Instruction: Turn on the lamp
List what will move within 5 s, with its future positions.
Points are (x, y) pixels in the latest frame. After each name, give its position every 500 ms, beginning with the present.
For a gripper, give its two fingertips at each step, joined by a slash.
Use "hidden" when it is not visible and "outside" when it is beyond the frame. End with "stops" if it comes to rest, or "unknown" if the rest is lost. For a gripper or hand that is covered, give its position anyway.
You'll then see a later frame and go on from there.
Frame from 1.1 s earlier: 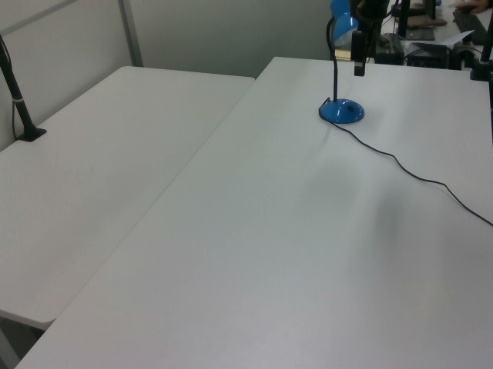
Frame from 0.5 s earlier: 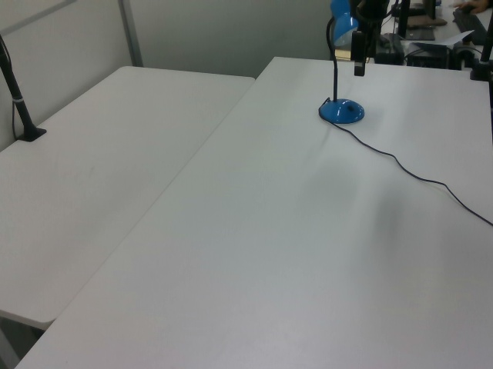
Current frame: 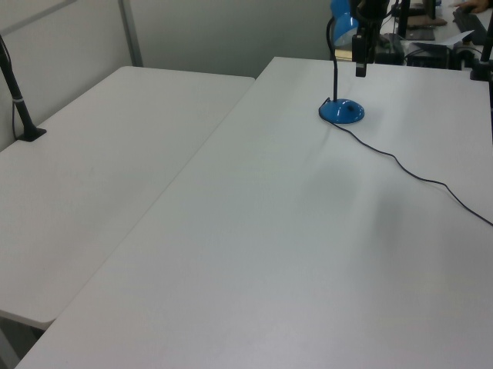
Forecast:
gripper: (369, 63)/(361, 76) (365, 71)/(364, 73) (365, 71)/(365, 71) (366, 58)/(366, 59) (373, 48)/(373, 49) (375, 67)/(375, 67) (379, 85)/(379, 85) (363, 98)/(363, 98) (352, 96)/(352, 96) (350, 98)/(350, 98) (354, 97)/(354, 97)

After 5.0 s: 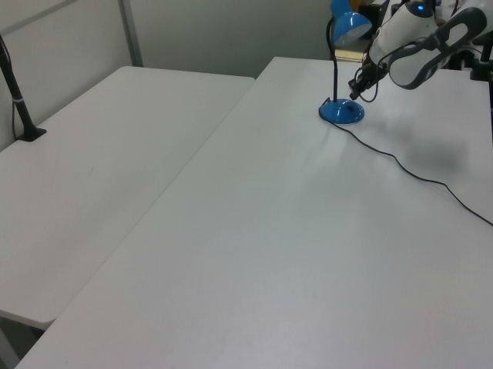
gripper: (353, 97)/(353, 97) (357, 99)/(356, 99) (356, 105)/(356, 105) (353, 101)/(353, 101) (350, 103)/(350, 103) (348, 104)/(347, 104) (349, 104)/(349, 104) (351, 105)/(351, 105) (345, 102)/(345, 102) (352, 89)/(352, 89) (361, 77)/(361, 78)

